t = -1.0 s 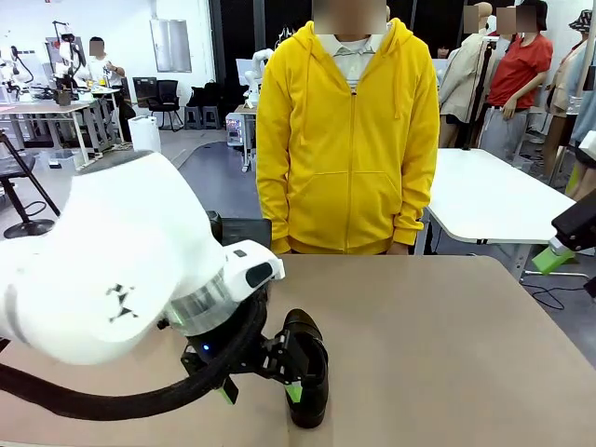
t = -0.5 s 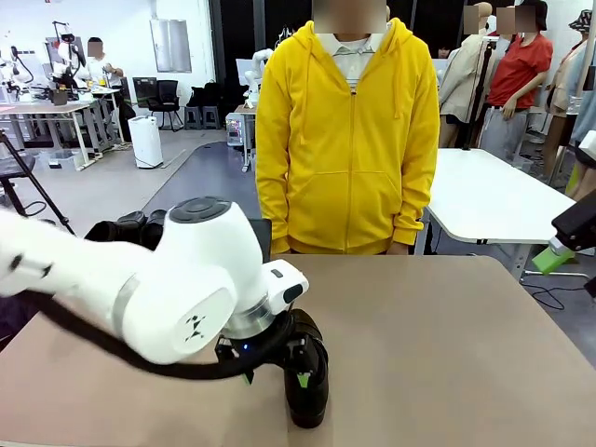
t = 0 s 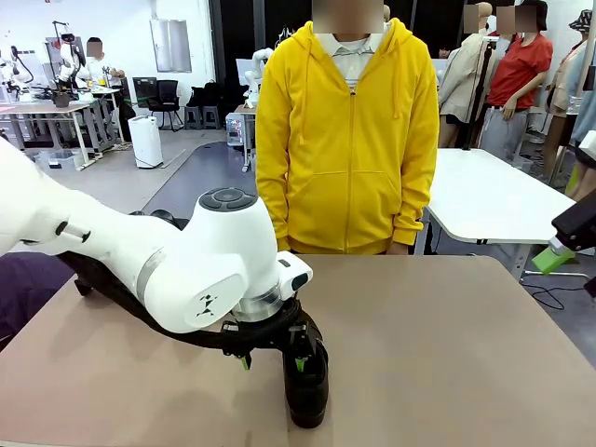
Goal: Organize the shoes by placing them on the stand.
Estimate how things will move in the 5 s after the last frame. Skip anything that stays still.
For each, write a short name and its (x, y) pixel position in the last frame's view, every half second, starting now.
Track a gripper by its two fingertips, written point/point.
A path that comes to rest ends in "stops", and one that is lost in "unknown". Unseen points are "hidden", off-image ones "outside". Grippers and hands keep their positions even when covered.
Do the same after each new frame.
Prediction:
black leather shoe: (305, 369) (305, 369) (304, 369) (302, 369) (301, 369) (298, 360) (253, 306) (259, 312) (252, 278) (242, 233) (244, 232)
robot's left gripper: (300, 365)/(252, 362) (294, 359)/(247, 358) (296, 360)/(252, 363) (290, 365)/(267, 367) (284, 365)/(281, 365) (282, 354)/(279, 355) (230, 300)/(227, 301) (246, 314)/(243, 314) (235, 275)/(233, 275) (233, 234)/(231, 234) (234, 234)/(232, 234)

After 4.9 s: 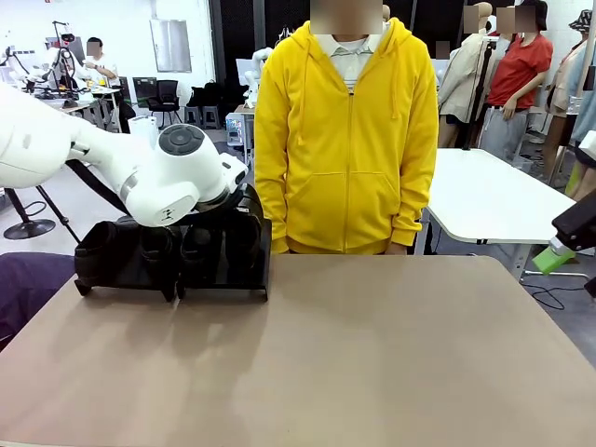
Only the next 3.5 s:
black leather shoe: (243, 230) (246, 238) (249, 245) stops
robot's left gripper: (233, 232)/(231, 232) (238, 240)/(235, 240) (247, 233)/(228, 235) (260, 222)/(223, 225) (221, 190)/(181, 195) (164, 237)/(122, 255) (85, 295)/(45, 322) (99, 300)/(55, 322)

